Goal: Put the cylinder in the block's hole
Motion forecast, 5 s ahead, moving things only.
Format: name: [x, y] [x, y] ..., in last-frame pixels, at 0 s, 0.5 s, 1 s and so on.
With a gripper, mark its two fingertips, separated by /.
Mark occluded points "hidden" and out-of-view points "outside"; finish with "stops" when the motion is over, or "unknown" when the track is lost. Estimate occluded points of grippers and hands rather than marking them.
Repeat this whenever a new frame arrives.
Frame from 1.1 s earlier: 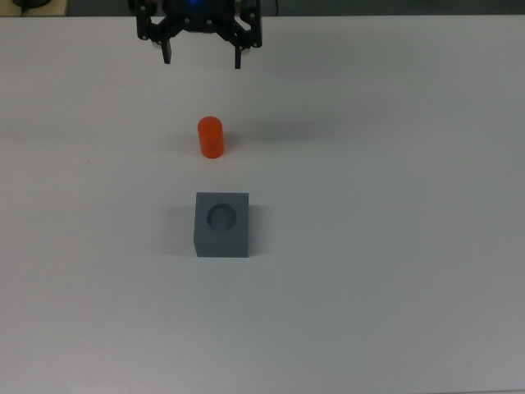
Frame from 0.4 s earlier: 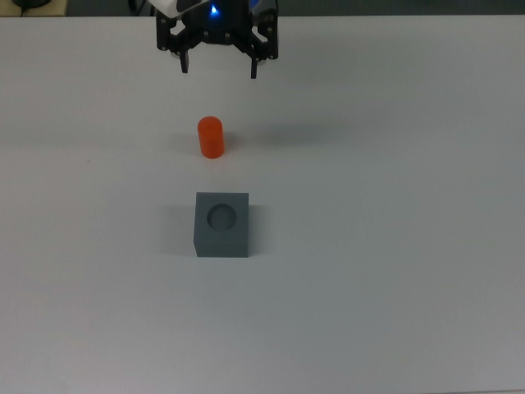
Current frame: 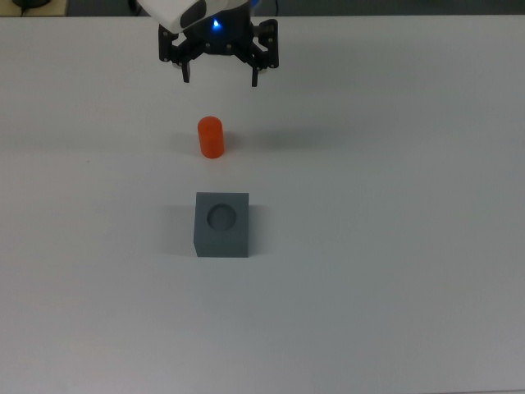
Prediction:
orange cylinder: [211, 137] [211, 137] [211, 137] [211, 137] [211, 137] [209, 138] [198, 145] [201, 169] [211, 193] [222, 201] [224, 204]
gripper: [191, 77]/[252, 81] [204, 110]/[261, 112] [208, 130]/[259, 128] [199, 127]/[246, 123] [198, 130]/[232, 127] [198, 132]/[223, 129] [183, 133]/[212, 130] [186, 161]/[215, 159] [194, 182]/[224, 181] [208, 191]/[236, 189] [204, 190]/[246, 188]

